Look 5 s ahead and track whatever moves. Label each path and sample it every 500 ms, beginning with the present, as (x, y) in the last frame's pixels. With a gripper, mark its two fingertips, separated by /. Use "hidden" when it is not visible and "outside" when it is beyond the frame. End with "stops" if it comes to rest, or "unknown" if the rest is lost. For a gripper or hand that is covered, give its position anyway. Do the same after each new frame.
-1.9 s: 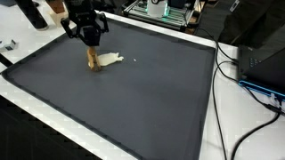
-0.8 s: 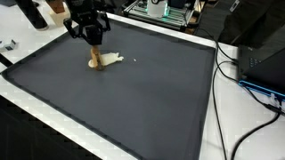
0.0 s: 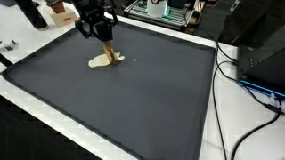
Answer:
wooden dough roller: (110, 51) (112, 50) (113, 50) (111, 48) (107, 42) (103, 36) (108, 33) (115, 33) (118, 37) (120, 43) (122, 48)
gripper: (103, 42)/(112, 37) (105, 42)/(114, 37) (106, 42)/(115, 37) (103, 40)/(113, 35) (96, 31)/(106, 26) (90, 20)/(101, 15) (94, 21)/(105, 15) (102, 19)/(111, 10) (104, 26)/(112, 16) (108, 34)/(115, 25) (110, 41)/(117, 34)

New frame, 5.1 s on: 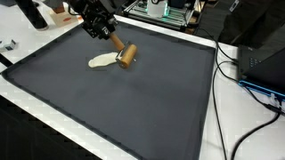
wooden dough roller: (122, 49) (121, 52) (119, 53) (117, 54) (111, 51) (101, 42) (93, 34) (89, 33) (82, 34) (81, 35) (84, 36)
gripper: (110, 41)/(117, 35) (109, 44)/(116, 39) (108, 46)/(113, 41) (106, 46)/(111, 42) (100, 42)/(106, 39) (90, 32)/(97, 31) (80, 21)/(87, 23) (78, 20)/(85, 23) (72, 23)/(78, 30) (73, 26)/(78, 34) (78, 28)/(82, 37)

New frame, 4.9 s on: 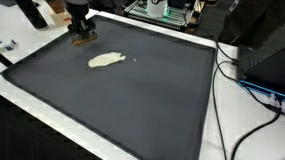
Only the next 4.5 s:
wooden dough roller: (83, 36) (86, 36) (88, 36) (89, 37) (90, 38) (91, 38) (92, 39) (91, 37) (91, 36) (91, 34)
gripper: (77, 28)/(81, 36) (80, 28)/(84, 37) (82, 29)/(86, 38) (84, 30)/(88, 39) (86, 32)/(91, 40) (86, 31)/(91, 40) (86, 31)/(92, 39) (83, 28)/(91, 34) (82, 23)/(91, 28) (80, 19)/(90, 21)

